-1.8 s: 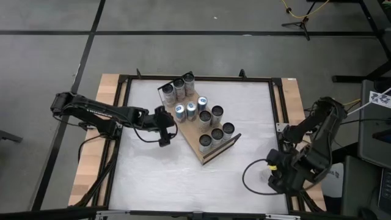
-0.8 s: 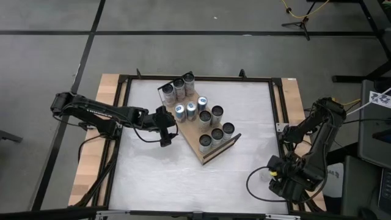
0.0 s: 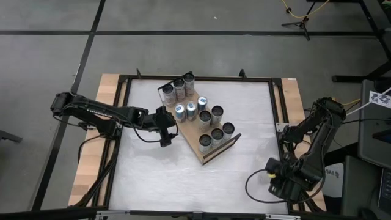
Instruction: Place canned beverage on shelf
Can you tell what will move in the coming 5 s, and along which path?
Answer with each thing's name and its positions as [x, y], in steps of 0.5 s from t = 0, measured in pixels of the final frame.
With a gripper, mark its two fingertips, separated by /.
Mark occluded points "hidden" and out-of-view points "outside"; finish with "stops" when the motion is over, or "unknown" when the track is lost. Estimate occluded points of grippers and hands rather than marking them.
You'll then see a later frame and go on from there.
silver can with black lid: [268, 176] [255, 179] [242, 170] [234, 177] [218, 174] [205, 140] [199, 122] [196, 126] [195, 128] stops
robot's left gripper: [176, 122]/[178, 134] [176, 126]/[177, 139] [176, 129]/[177, 141] [176, 131]/[178, 143] [177, 131]/[179, 143] [177, 131]/[179, 143] [177, 128]/[180, 140] [177, 129]/[181, 140] [182, 131]/[186, 142] [183, 130]/[188, 141] [185, 131]/[190, 142]
robot's right gripper: [272, 181]/[276, 172] [252, 186]/[252, 175] [240, 177]/[237, 166] [238, 180]/[233, 169] [231, 174]/[224, 162] [214, 144]/[207, 132] [208, 125]/[202, 114] [204, 127]/[198, 117] [204, 128]/[198, 119] [202, 130]/[196, 122] [202, 131]/[196, 123]

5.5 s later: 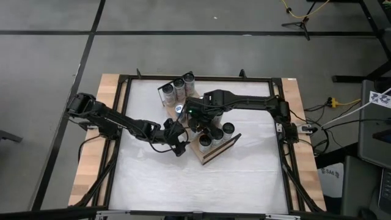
robot's left gripper: [185, 131]/[190, 142] [185, 131]/[190, 142] [185, 130]/[190, 141] [185, 130]/[190, 141] [185, 130]/[190, 141] [184, 129]/[189, 140] [170, 117]/[174, 128] [152, 105]/[152, 110] [151, 114]/[151, 114] [153, 118]/[153, 118] [153, 120]/[153, 120]
robot's right gripper: [201, 132]/[195, 124] [201, 132]/[195, 123] [202, 133]/[194, 122] [202, 132]/[194, 119] [201, 128]/[192, 115] [216, 126]/[209, 110] [231, 125]/[225, 110] [250, 120]/[250, 120] [251, 130]/[250, 130] [253, 133]/[252, 132] [254, 133]/[254, 133]

